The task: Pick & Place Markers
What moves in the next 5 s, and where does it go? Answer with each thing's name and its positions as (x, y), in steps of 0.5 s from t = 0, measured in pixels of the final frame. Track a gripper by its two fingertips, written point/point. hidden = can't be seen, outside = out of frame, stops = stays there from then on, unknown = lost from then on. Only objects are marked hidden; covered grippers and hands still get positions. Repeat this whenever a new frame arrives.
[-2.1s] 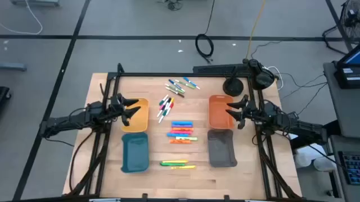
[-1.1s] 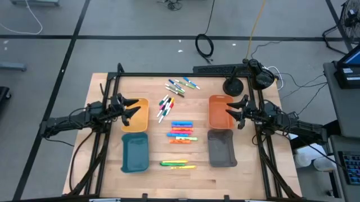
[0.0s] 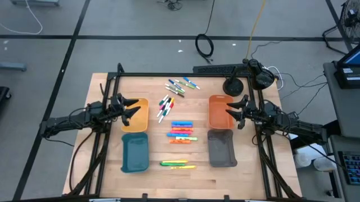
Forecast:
robot's right gripper: (226, 111)/(227, 106) (226, 111)/(227, 106) (226, 111)/(227, 106) (226, 111)/(227, 106) (226, 110)/(227, 106) (230, 105)/(231, 100) (233, 95)/(235, 91) (213, 81)/(217, 77) (196, 76)/(200, 72) (191, 86)/(194, 82) (193, 88)/(195, 84)

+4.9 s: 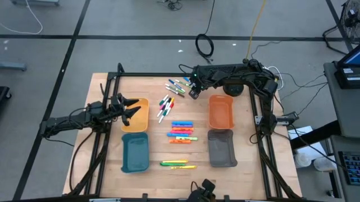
light blue marker: (191, 83) (191, 83) (191, 83) (191, 83) (192, 83) (188, 78) (192, 90) (197, 108) (210, 113) (216, 123) (218, 139)
robot's right gripper: (192, 88)/(195, 84) (195, 86)/(198, 82) (195, 88)/(198, 85) (197, 88)/(198, 86) (198, 86)/(198, 86) (194, 81)/(195, 80) (198, 90)/(198, 89) (208, 111)/(208, 111) (219, 116)/(219, 116) (221, 125)/(221, 124) (232, 144)/(232, 144)

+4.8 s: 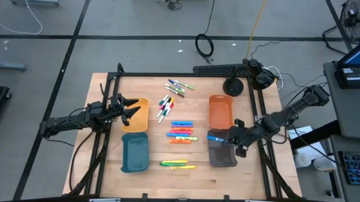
robot's right gripper: (227, 141)/(227, 141) (230, 145)/(230, 145) (229, 145)/(229, 145) (226, 148)/(227, 146) (216, 148)/(216, 145) (203, 125)/(204, 122) (190, 86)/(194, 79) (183, 87)/(186, 82) (188, 87)/(192, 82) (189, 88)/(192, 84) (190, 89)/(192, 86)

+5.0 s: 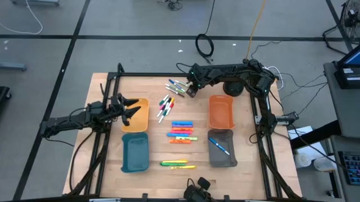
light green marker: (184, 84) (185, 83) (183, 82) (192, 117) (208, 132) (221, 139) (224, 143) (224, 145) (225, 144) (222, 145) (220, 150)
robot's right gripper: (190, 89)/(192, 86) (191, 88)/(191, 88) (188, 94)/(188, 93) (207, 120)/(207, 119) (222, 139)/(222, 139) (234, 148)/(235, 147) (235, 152)/(236, 151) (236, 153)/(236, 153) (236, 152)/(236, 151) (233, 153)/(233, 152) (231, 153)/(232, 151)

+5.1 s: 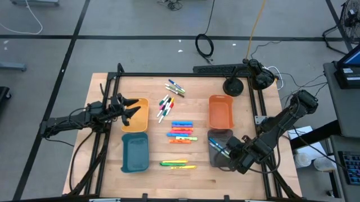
dark brown marker: (175, 92) (175, 92) (175, 92) (175, 92) (175, 92) (175, 92) (175, 92) (175, 92) (175, 92) (174, 92) (178, 85)
robot's left gripper: (139, 101)/(141, 107) (139, 101)/(141, 107) (139, 101)/(141, 107) (138, 99)/(139, 105) (139, 100)/(140, 105) (141, 90)/(143, 95) (166, 78)/(170, 85) (176, 84)/(178, 90) (177, 89)/(178, 95) (174, 91)/(175, 97) (176, 79)/(178, 86)
robot's right gripper: (230, 154)/(231, 152) (216, 150)/(217, 146) (209, 130)/(209, 125) (219, 116)/(219, 111) (220, 114)/(220, 110) (220, 114)/(221, 110) (220, 109)/(221, 105) (221, 101)/(222, 97) stops

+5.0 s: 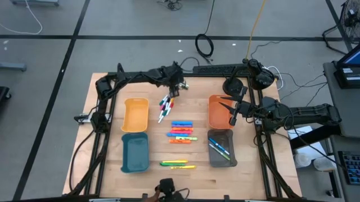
olive green marker: (178, 83) (178, 83) (178, 83) (178, 83) (178, 83) (175, 86) (173, 87) (171, 88) (169, 89) (164, 93) (164, 93)
dark brown marker: (178, 85) (178, 85) (178, 85) (178, 85) (178, 85) (174, 92) (171, 96) stops
robot's left gripper: (176, 79)/(178, 86) (183, 61)/(187, 67) (183, 79)/(183, 79) (175, 82)/(175, 82) (181, 82)/(181, 82) (178, 83)/(178, 83) (178, 85)/(179, 86) (174, 92)/(175, 96) (175, 91)/(174, 96) (172, 90)/(172, 95) (165, 89)/(165, 94)

